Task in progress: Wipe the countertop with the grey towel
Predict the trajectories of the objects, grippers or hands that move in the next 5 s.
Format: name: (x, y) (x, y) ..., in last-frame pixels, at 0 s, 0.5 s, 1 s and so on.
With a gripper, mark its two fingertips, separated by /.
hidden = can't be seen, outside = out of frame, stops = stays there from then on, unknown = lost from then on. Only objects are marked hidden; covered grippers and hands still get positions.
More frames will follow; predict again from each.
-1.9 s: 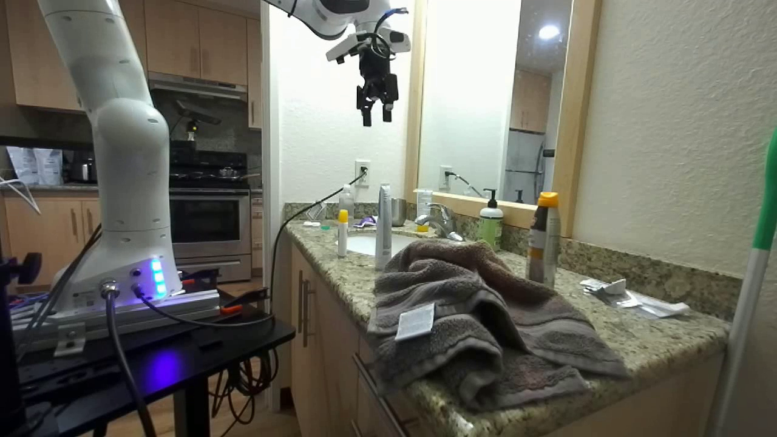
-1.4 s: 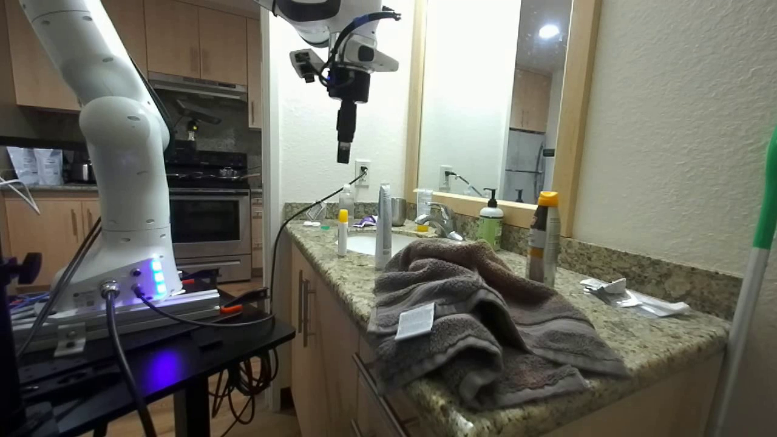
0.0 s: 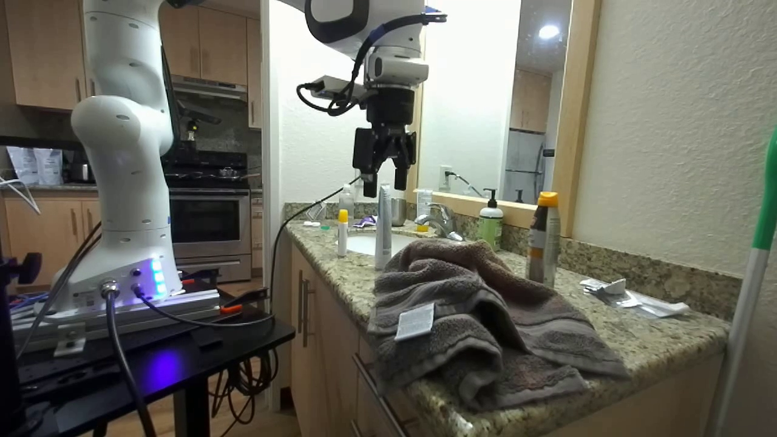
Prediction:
grey towel: (482, 324) (482, 324) (482, 324) (482, 325) (482, 325) (481, 326) (476, 331) (471, 337) (467, 345) (463, 354) (457, 347)
black robot gripper: (369, 197)/(401, 189) (376, 209)/(409, 204) (416, 226)/(451, 225) (423, 237)/(457, 237) (426, 248)/(458, 248) (427, 258)/(456, 258) (425, 269)/(441, 269) (427, 277)/(433, 277) (444, 271)/(451, 271) (462, 265)/(469, 265) (458, 260)/(465, 261)

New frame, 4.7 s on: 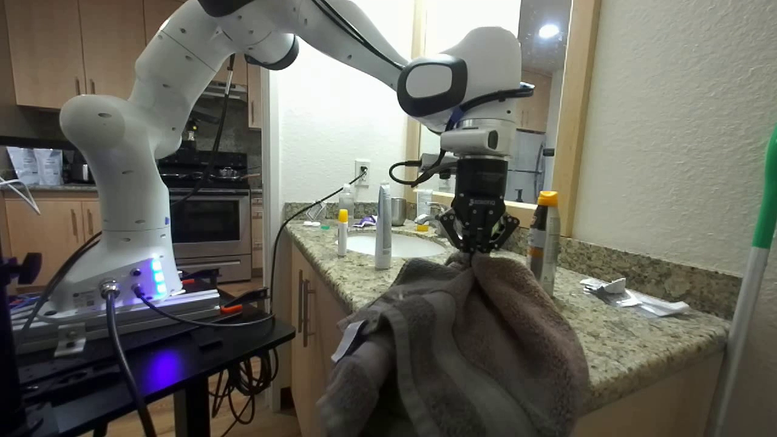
grey towel: (461, 358) (454, 337) (447, 316) (448, 335) (449, 355) (452, 373) (464, 355) (465, 329) (463, 323) (458, 328) (453, 333)
black robot gripper: (470, 262)/(477, 262) (448, 259)/(455, 259) (426, 255)/(432, 256) (438, 267)/(445, 269) (449, 280)/(458, 281) (464, 289)/(473, 290) (483, 270)/(490, 270) (484, 249)/(490, 249) (474, 250)/(480, 250) (458, 259)/(471, 260) (442, 254)/(468, 256)

